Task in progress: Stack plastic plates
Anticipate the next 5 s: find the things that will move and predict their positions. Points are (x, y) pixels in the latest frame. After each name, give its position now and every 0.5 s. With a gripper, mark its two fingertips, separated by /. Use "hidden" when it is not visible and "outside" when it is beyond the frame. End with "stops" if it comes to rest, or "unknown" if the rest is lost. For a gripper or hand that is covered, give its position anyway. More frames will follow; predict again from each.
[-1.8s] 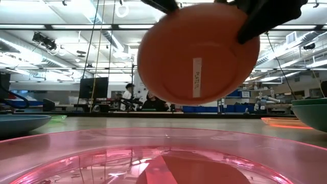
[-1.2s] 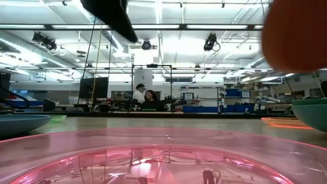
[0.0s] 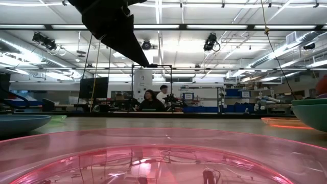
red-orange opaque plate: (323, 86) (321, 89) (319, 91) (319, 91) (319, 91) (319, 91) (319, 91) (319, 91) (314, 91) (292, 90) (255, 89)
purple opaque plate: (323, 97) (321, 97) (319, 98) (319, 98) (319, 98) (319, 98) (319, 98) (319, 98) (315, 98) (293, 97) (256, 96)
dark green opaque plate: (314, 108) (313, 108) (313, 108) (313, 108) (313, 108) (313, 108) (313, 108) (313, 109) (307, 109) (285, 109) (252, 109)
mint green opaque plate: (314, 117) (313, 117) (313, 117) (313, 117) (313, 117) (313, 117) (313, 117) (313, 117) (307, 117) (285, 119) (251, 119)
robot's left gripper: (146, 63)/(148, 65) (147, 59)/(149, 58) (151, 44)/(154, 41) (160, 36)/(163, 31) (138, 10)/outside (67, 0)/outside outside outside outside outside outside
robot's right gripper: outside outside outside outside outside outside outside outside outside outside outside/(324, 116)

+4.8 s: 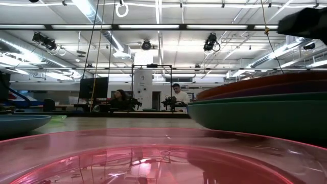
red-orange opaque plate: (271, 88) (230, 89) (189, 91) (165, 91) (163, 89) (163, 88) (163, 88) (163, 88) (156, 90) hidden hidden
purple opaque plate: (272, 96) (232, 97) (191, 98) (166, 98) (164, 96) (166, 96) (166, 96) (166, 96) (158, 96) hidden hidden
dark green opaque plate: (266, 109) (231, 109) (196, 109) (175, 108) (173, 106) (174, 104) (174, 104) (174, 104) (164, 105) (127, 79) (80, 45)
mint green opaque plate: (265, 120) (230, 118) (196, 116) (175, 116) (174, 116) (174, 116) (174, 116) (174, 116) (164, 115) (126, 87) (78, 52)
pink translucent plate: (161, 161) (161, 161) (161, 161) (161, 161) (161, 161) (161, 161) (161, 161) (161, 161) (160, 161) (152, 160) (141, 158)
robot's left gripper: outside outside (124, 36)/(121, 30) (171, 59)/(177, 55) (176, 63)/(184, 60) (157, 45)/(161, 40) (192, 68)/(203, 68) (191, 98)/(199, 107) (178, 118)/(180, 123) (152, 88)/(152, 91) (63, 34)/(59, 34)
robot's right gripper: outside (233, 111)/(229, 108) (237, 66)/(225, 62) (243, 81)/(242, 81) (238, 100)/(237, 101) (226, 61)/(220, 65) (233, 64)/(225, 67) (242, 71)/(234, 74) (245, 70)/(236, 74) (249, 70)/(239, 75) (249, 72)/(241, 79)

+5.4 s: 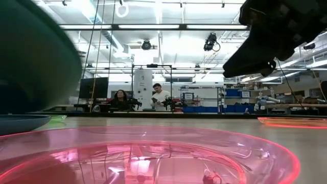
dark green opaque plate: (30, 51) (23, 77) (21, 95) stops
mint green opaque plate: (30, 61) (22, 92) (21, 108) stops
green translucent plate: (45, 119) (45, 119) (45, 119) (45, 119) (45, 119) (45, 119) (45, 119) (43, 119) (44, 118) (61, 105) (113, 61)
robot's left gripper: outside outside outside outside (104, 49)/(104, 49) (77, 97)/(81, 101) (69, 115)/(76, 120) (48, 114)/(56, 120) (49, 119)/(53, 122) (79, 109)/(79, 109) (129, 58)/(129, 58)
robot's right gripper: (224, 69)/(224, 76) (221, 64)/(223, 73) (220, 57)/(220, 66) (219, 39)/(215, 49) (254, 27)/(240, 40) (271, 33)/(253, 43) (232, 55)/(224, 58) (228, 65)/(220, 67) (227, 65)/(219, 67) (227, 65)/(219, 67) (230, 77)/(222, 76)

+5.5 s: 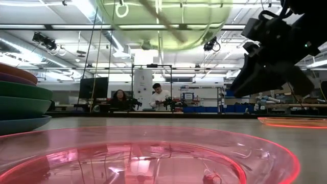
pink translucent plate: (141, 158) (141, 158) (173, 160) (207, 146) stops
green translucent plate: (165, 16) (171, 45) (162, 127) (198, 117) (202, 127) (205, 137) (207, 143) stops
orange translucent plate: (295, 122) (295, 122) (295, 122) (295, 122) (295, 122) (295, 122) (285, 107) (259, 68) (233, 30) (225, 12) (200, 30)
robot's left gripper: outside (39, 6)/(37, 6) (47, 102)/(45, 103) (119, 108)/(110, 111) (135, 102)/(104, 104) (115, 52)/(74, 37) outside outside outside outside (113, 4)/outside
robot's right gripper: (234, 96)/(231, 90) (241, 65)/(238, 61) (279, 61)/(273, 59) (307, 73)/(304, 71) (294, 110)/(295, 106) (291, 130)/(290, 123) (297, 130)/(294, 125) (293, 124)/(293, 123) (269, 48)/(269, 48) outside (313, 5)/(313, 5)

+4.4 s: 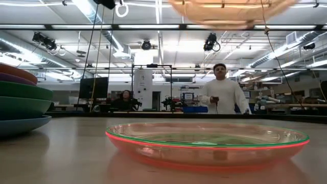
pink translucent plate: (207, 148) (207, 148) (207, 148) (201, 147) (199, 147) (199, 147) (181, 124) (132, 99) (63, 74) (7, 53) hidden
green translucent plate: (207, 143) (207, 143) (207, 143) (201, 143) (199, 143) (199, 143) (181, 121) (132, 96) (63, 70) (7, 50) hidden
orange translucent plate: (230, 8) (204, 26) (194, 53) (197, 114) (199, 139) (199, 139) (181, 118) (132, 93) (62, 67) (7, 46) hidden
robot's left gripper: (112, 5)/outside (114, 2)/outside (107, 12)/outside outside (148, 4)/outside (156, 126)/(122, 155) (152, 147)/(148, 152) outside outside outside outside
robot's right gripper: outside outside (289, 60)/(289, 60) (297, 98)/(279, 93) (301, 40)/(258, 34) outside outside outside outside outside outside

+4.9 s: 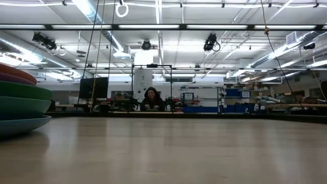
robot's left gripper: outside (32, 25)/(20, 18) (45, 75)/(40, 76) (27, 74)/(18, 69) (39, 55)/(28, 47) (31, 65)/(17, 60) (112, 34)/(111, 29) (122, 34)/(121, 31) (105, 40)/(104, 40) (86, 40)/(86, 40) (86, 37)/(86, 37)
robot's right gripper: outside outside (315, 13)/(286, 21) (283, 20)/(263, 26) (265, 25)/(246, 28) (252, 2)/(228, 17) (158, 20)/(160, 25) (197, 51)/(198, 55) (217, 53)/(217, 55) (231, 49)/(231, 49) (242, 54)/(242, 54)

